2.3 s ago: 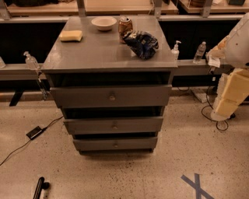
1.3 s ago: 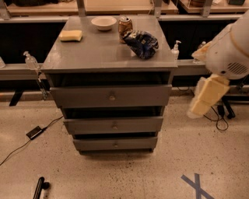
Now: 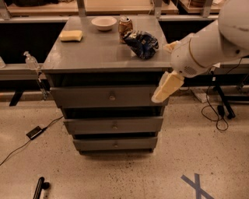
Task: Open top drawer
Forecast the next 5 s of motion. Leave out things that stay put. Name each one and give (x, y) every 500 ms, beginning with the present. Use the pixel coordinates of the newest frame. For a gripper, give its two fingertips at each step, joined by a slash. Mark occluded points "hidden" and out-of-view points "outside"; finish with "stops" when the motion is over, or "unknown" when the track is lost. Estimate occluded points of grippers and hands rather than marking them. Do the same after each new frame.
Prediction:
robot gripper with yellow fingers: (163, 47)/(154, 101) (158, 63)/(148, 114) (153, 78)/(142, 127) (148, 82)/(140, 130) (142, 84)/(138, 131) (139, 83)/(138, 128) (137, 83)/(137, 127) (135, 84)/(137, 128) (142, 80)/(146, 123) (143, 75)/(147, 115) (143, 75)/(147, 112)

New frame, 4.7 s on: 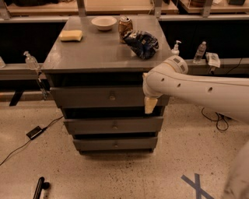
robot gripper with yellow fingers: (144, 74)/(148, 113) (142, 76)/(147, 111) (141, 78)/(146, 112) (139, 81)/(146, 115) (139, 83)/(146, 119) (142, 87)/(148, 125) (145, 91)/(151, 131) (146, 95)/(152, 138) (146, 94)/(153, 140) (142, 87)/(148, 129) (138, 80)/(144, 118)

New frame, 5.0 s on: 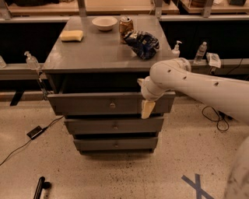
gray top drawer: (111, 96) (111, 96) (111, 96) (111, 96) (111, 97) (111, 100) (111, 102) stops
robot gripper with yellow fingers: (138, 80)/(144, 118) (139, 80)/(144, 117) (139, 81)/(143, 115) (142, 86)/(146, 121) (147, 91)/(149, 129) (151, 95)/(151, 136) (155, 101)/(153, 143) (157, 106)/(154, 150) (155, 108)/(152, 154) (150, 98)/(148, 139) (142, 91)/(141, 113)

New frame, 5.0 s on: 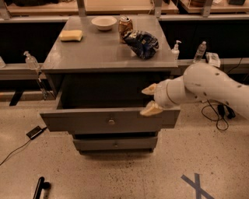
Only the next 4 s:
gray top drawer: (111, 104) (111, 104) (111, 104) (111, 104) (111, 104) (111, 104) (110, 108) stops
robot gripper with yellow fingers: (142, 91)/(141, 113) (139, 86)/(139, 93) (139, 87)/(140, 89) (141, 92)/(142, 95) (143, 100)/(144, 103) (144, 103)/(145, 106) (144, 107)/(145, 109) (145, 110)/(145, 112) (143, 107)/(144, 110)

